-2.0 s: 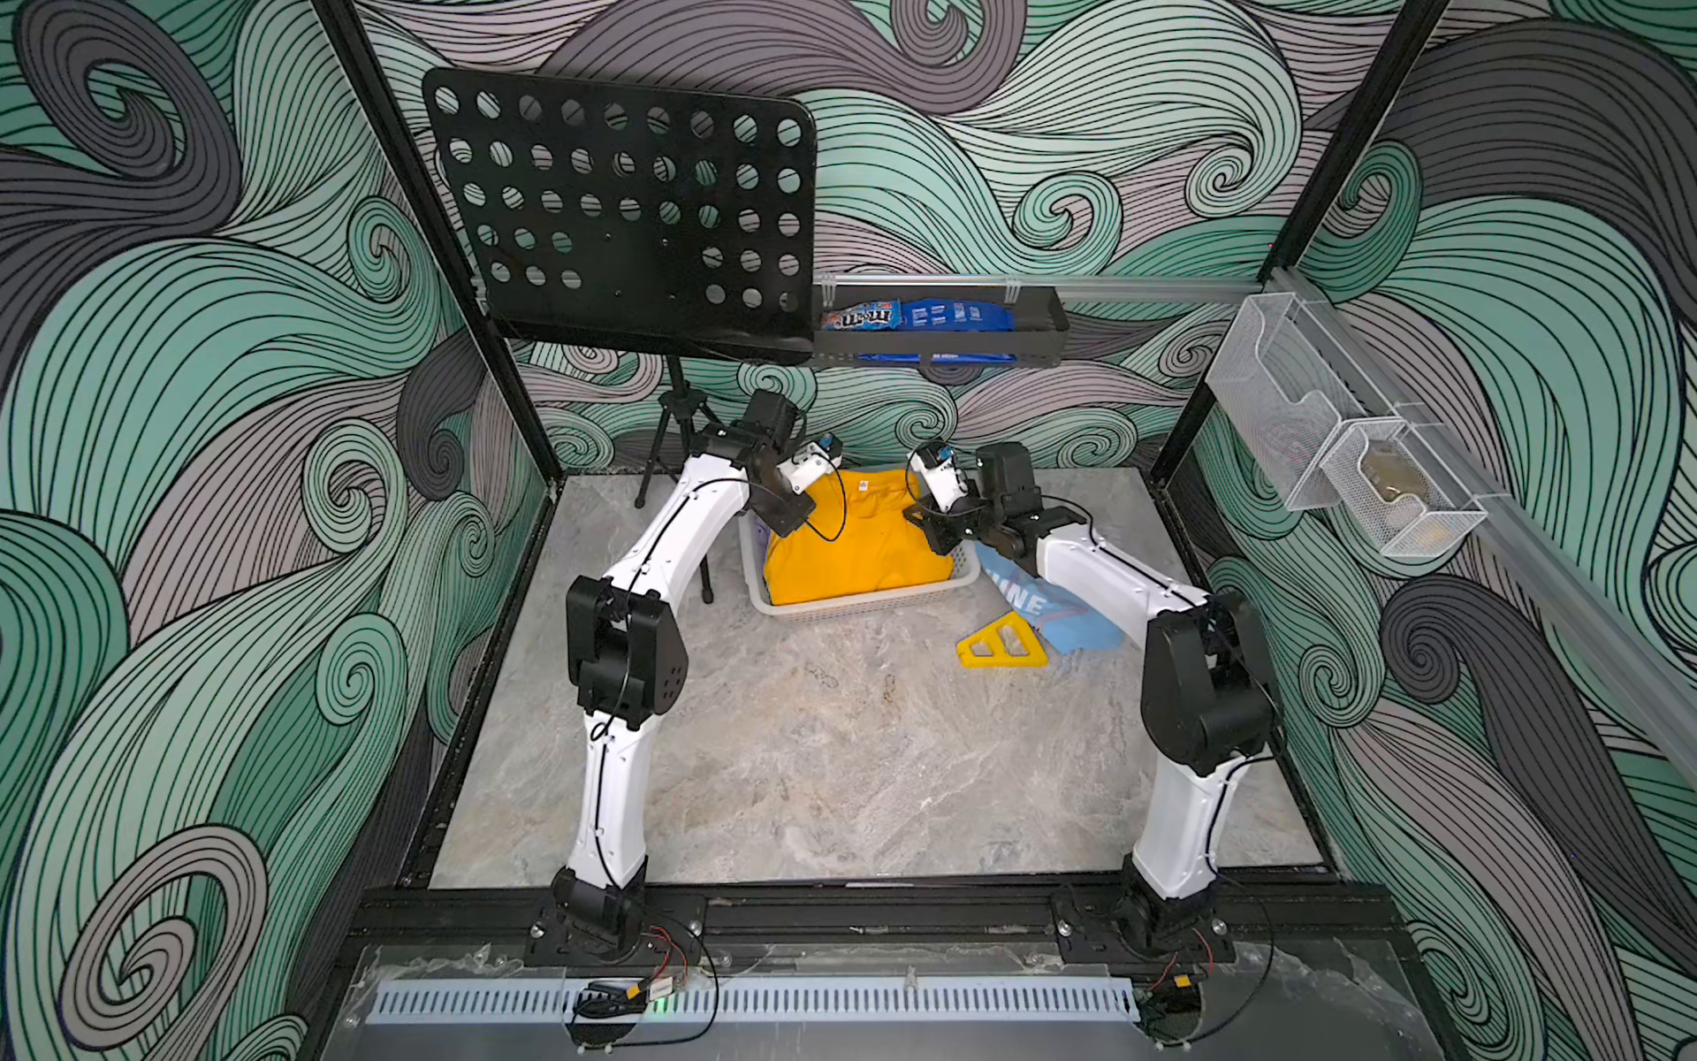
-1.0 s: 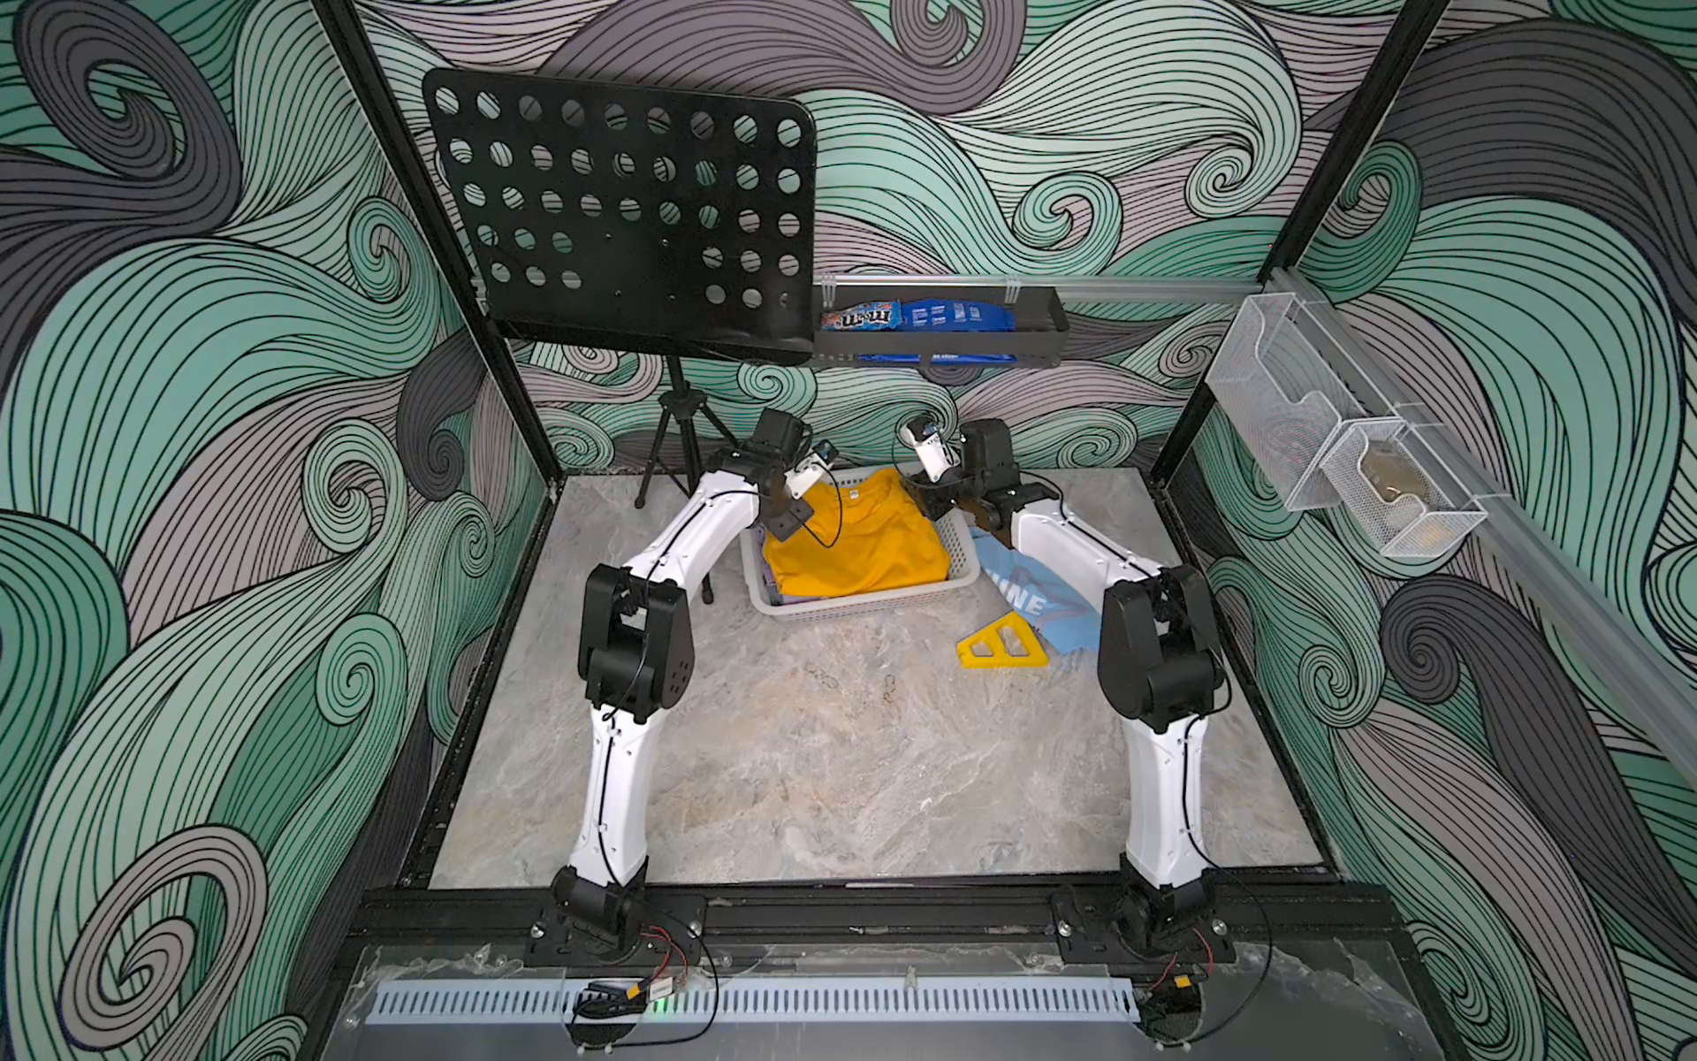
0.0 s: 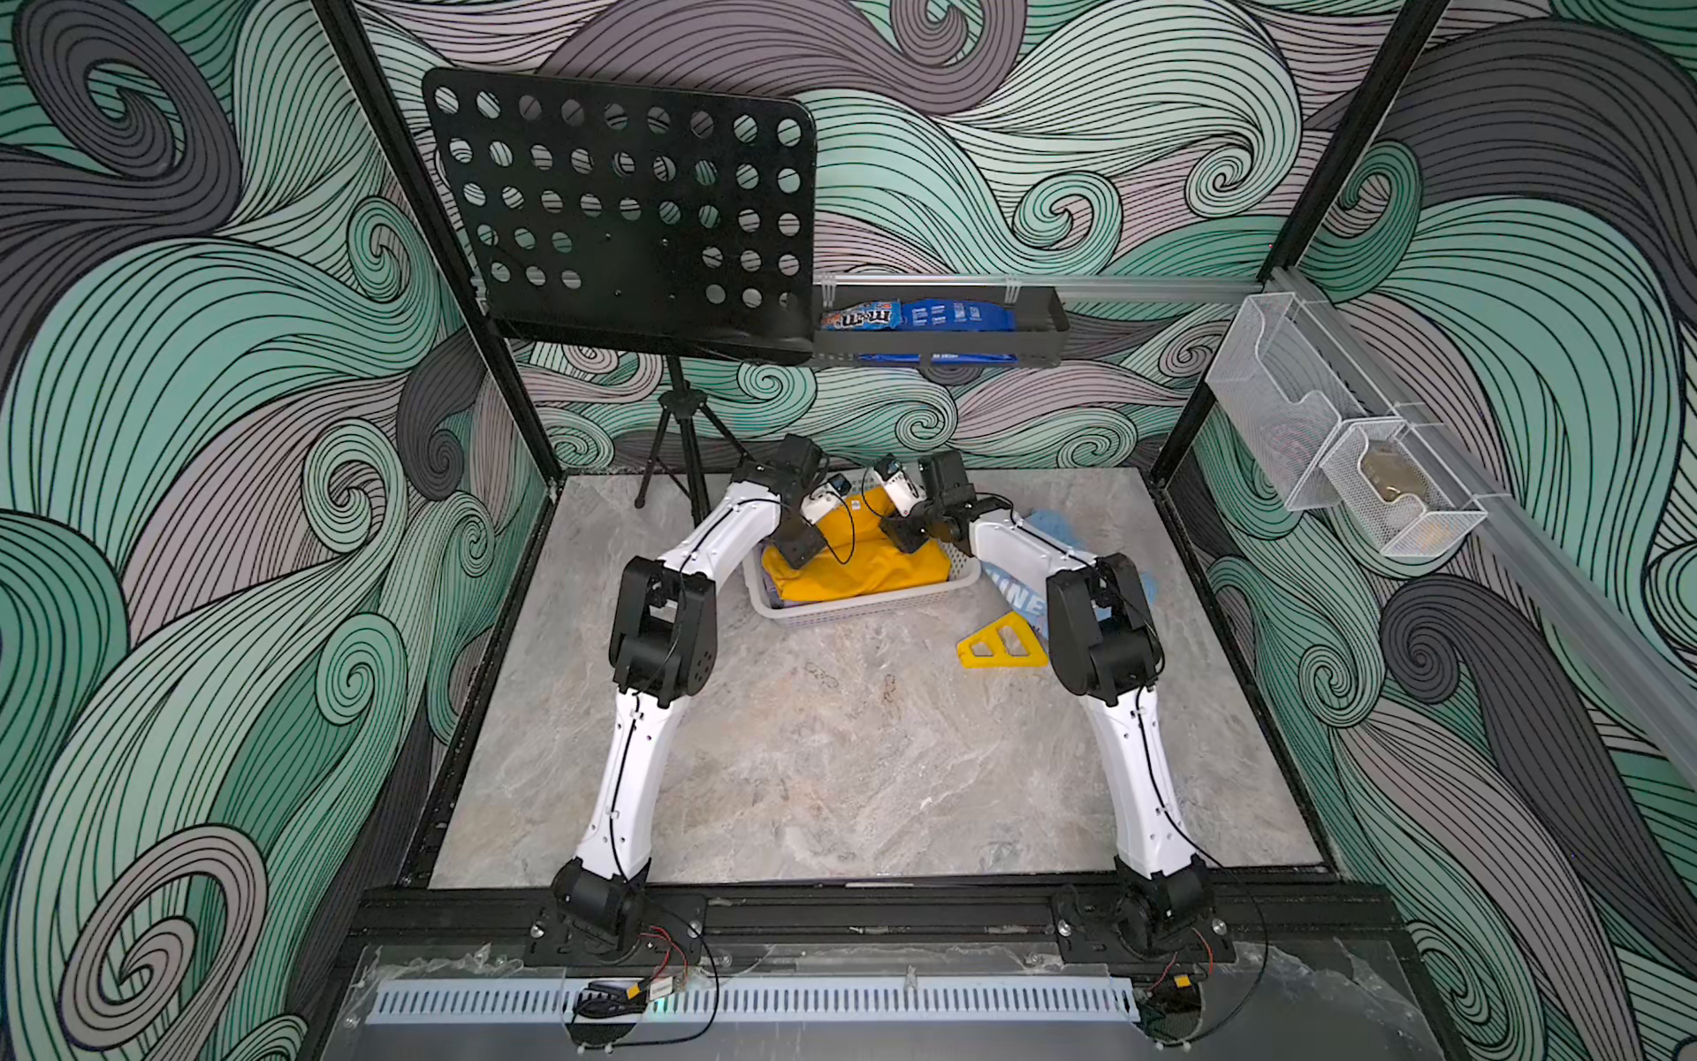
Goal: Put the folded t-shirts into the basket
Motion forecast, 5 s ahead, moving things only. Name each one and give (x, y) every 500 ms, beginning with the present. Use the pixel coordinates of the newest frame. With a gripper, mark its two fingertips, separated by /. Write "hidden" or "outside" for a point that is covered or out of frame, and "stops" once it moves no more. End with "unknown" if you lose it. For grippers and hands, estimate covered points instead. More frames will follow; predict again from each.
light blue t-shirt: (1053, 586) (1053, 586) (1053, 586) (1056, 584) (1037, 604) (1002, 638) (967, 672) (918, 707) (919, 727) (920, 747) (920, 747)
yellow plastic triangle: (1005, 645) (1005, 645) (1005, 645) (1005, 645) (990, 648) (966, 654) (942, 660) (897, 664) stops
robot's left gripper: (780, 525)/(806, 555) (762, 508)/(801, 546) (748, 566)/(791, 609) (749, 568)/(792, 611) (747, 579)/(790, 622) (737, 598)/(779, 641) (723, 596)/(767, 637) (700, 600)/(748, 634) (760, 659)/(796, 700) (812, 715)/(842, 762) (821, 720)/(846, 762)
robot's right gripper: (884, 526)/(905, 508) (935, 495)/(971, 465) (1017, 576)/(1056, 551) (995, 602)/(1030, 576) (1059, 589)/(1067, 584) (1086, 610)/(1090, 608) (964, 652)/(966, 647) (896, 781)/(896, 776) (930, 805)/(923, 735) (968, 683)/(993, 647) (945, 699)/(966, 670)

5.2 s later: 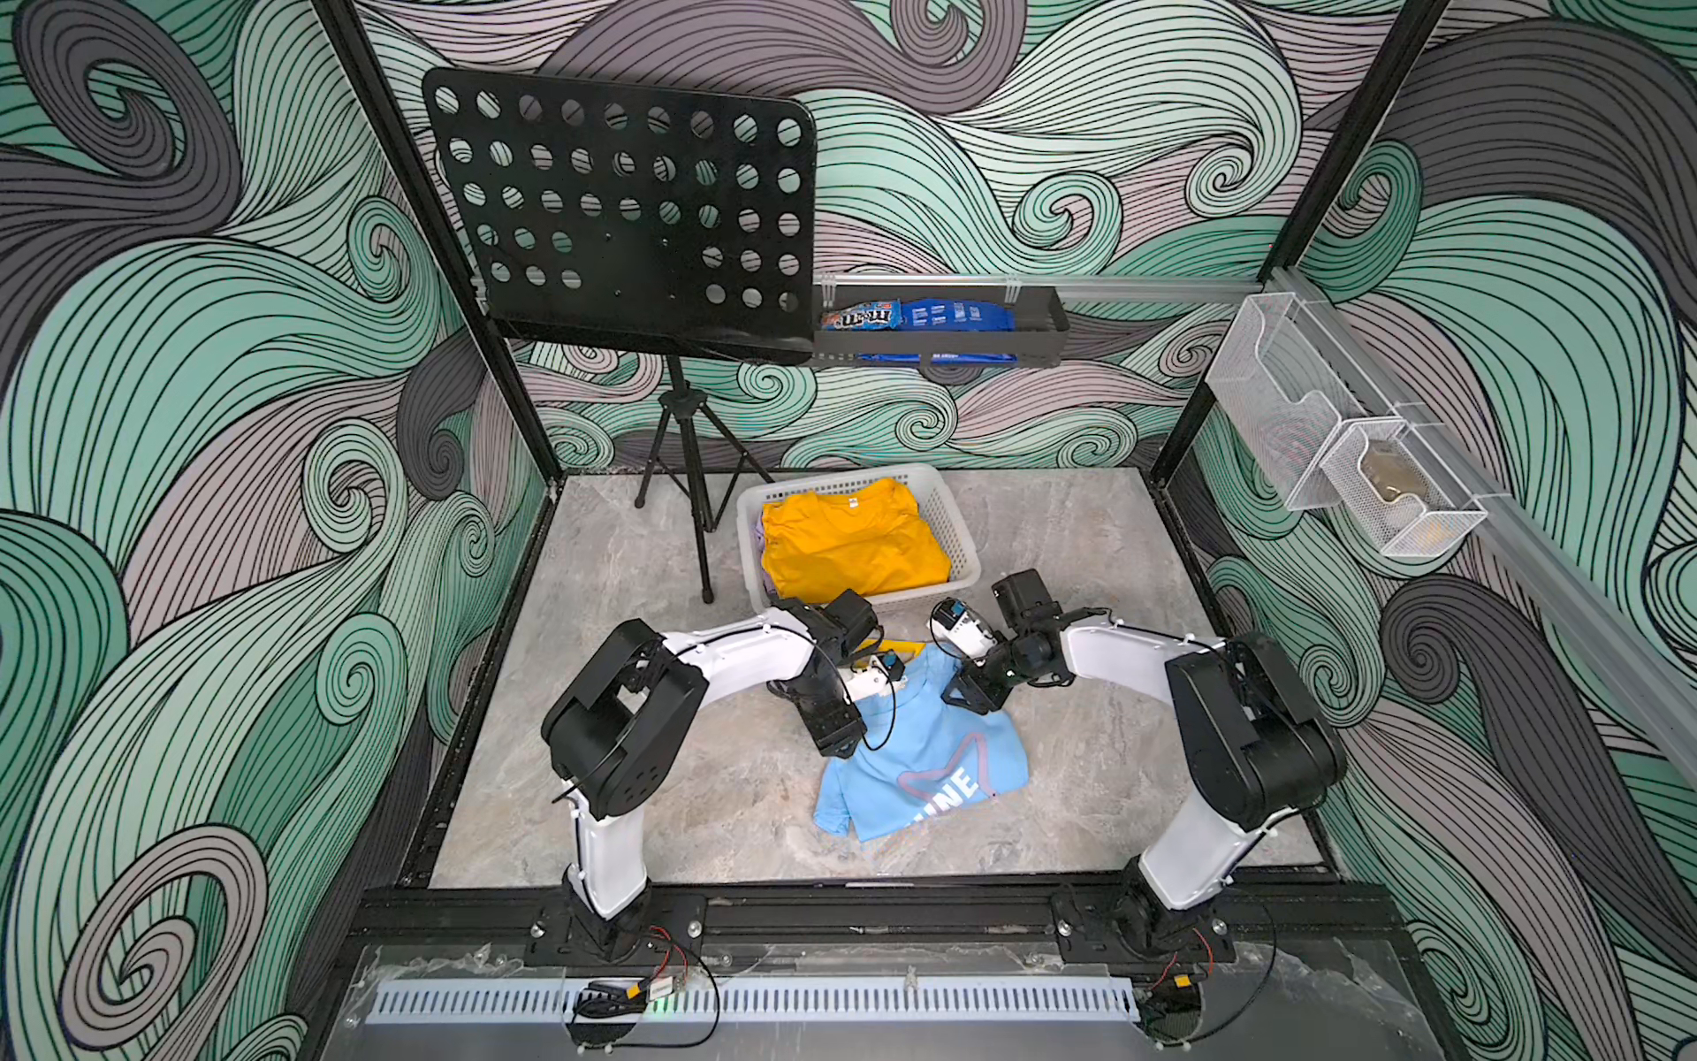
light blue t-shirt: (920, 745) (918, 735) (907, 692) (880, 599) (854, 507) (860, 525) (860, 535) (853, 542) stops
robot's left gripper: (829, 723)/(848, 757) (840, 742)/(842, 745) (836, 710)/(838, 715) (805, 588)/(808, 593) (793, 500)/(796, 504) (802, 517)/(805, 519) (801, 525)/(804, 527) (776, 509)/(794, 526) (773, 529)/(797, 552) (778, 548)/(803, 571) (774, 537)/(808, 564)
robot's right gripper: (944, 700)/(960, 677) (949, 690)/(951, 687) (947, 657)/(949, 653) (930, 546)/(933, 542) (891, 464)/(895, 462) (903, 481)/(906, 479) (901, 491)/(904, 489) (888, 495)/(907, 482) (896, 511)/(914, 495) (884, 547)/(899, 533) (911, 520)/(931, 502)

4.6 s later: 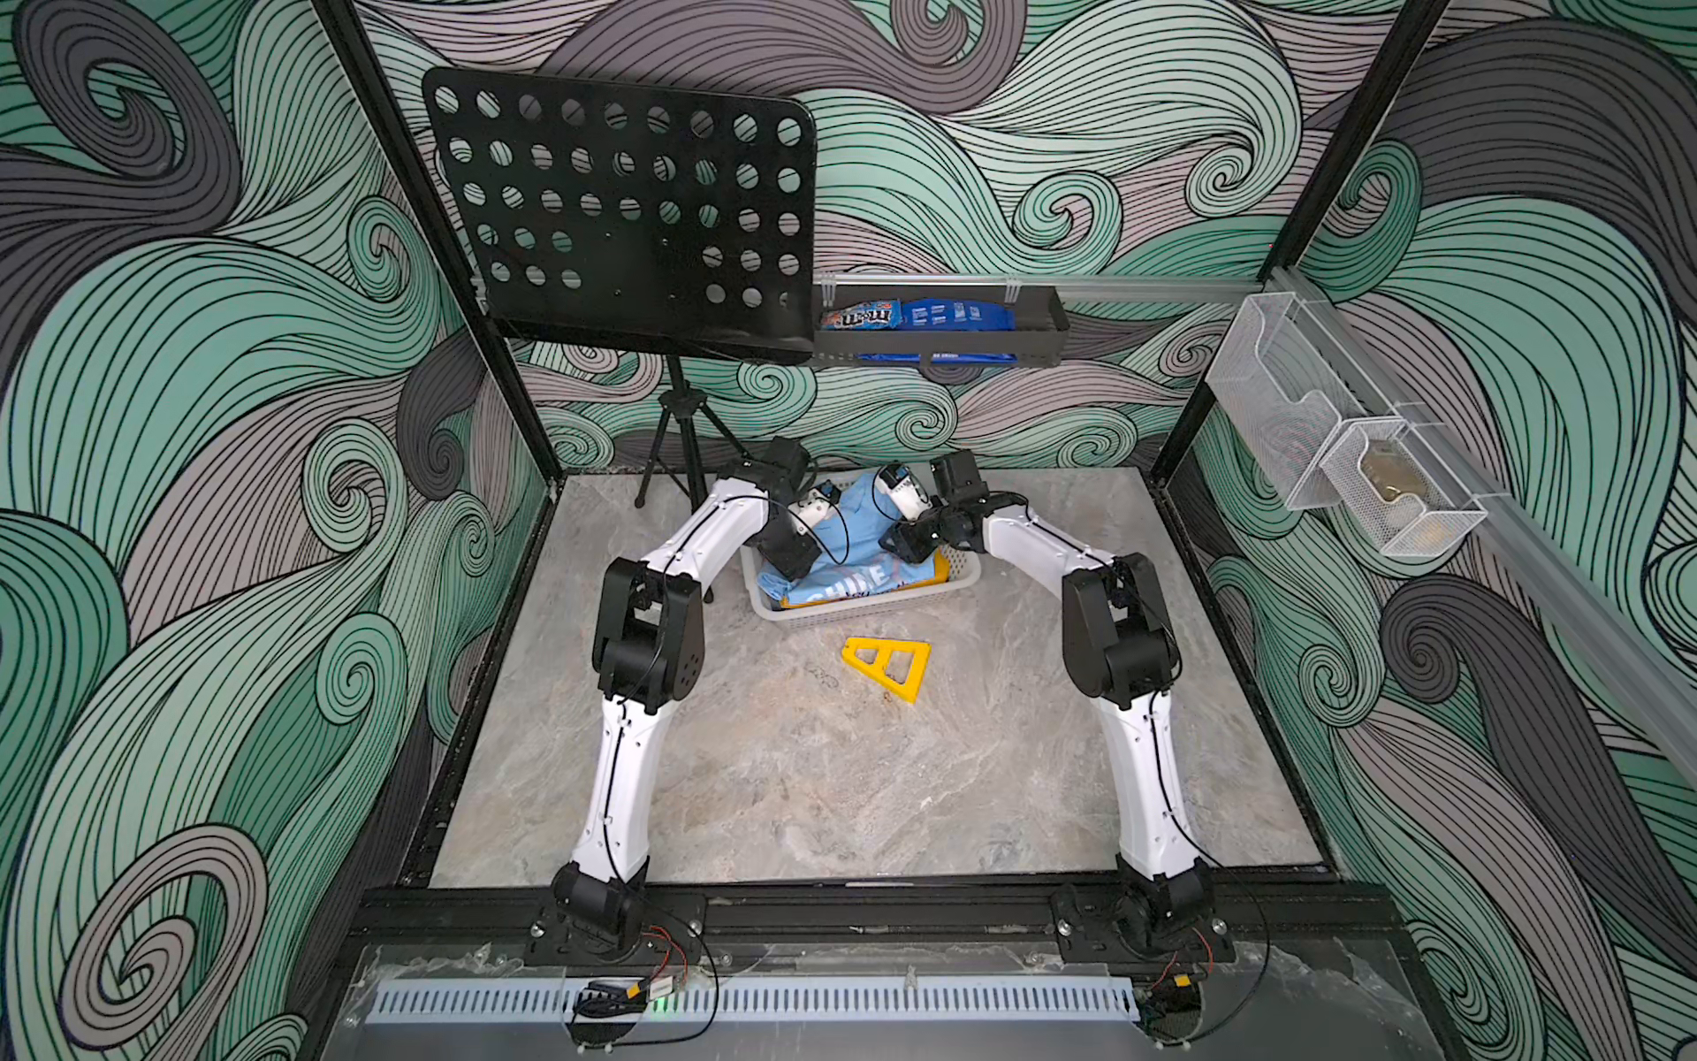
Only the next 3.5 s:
robot's left gripper: (777, 550)/(803, 574) (767, 532)/(803, 560) (660, 557)/(721, 595) (591, 631)/(661, 634) (620, 624)/(685, 630) (638, 610)/(700, 614) stops
robot's right gripper: (885, 543)/(900, 528) (922, 508)/(945, 486) (1048, 532)/(1109, 498) (1081, 583)/(1145, 574) (1025, 613)/(1083, 595) (1022, 619)/(1081, 605) (1025, 603)/(1087, 591) (1025, 603)/(1087, 591)

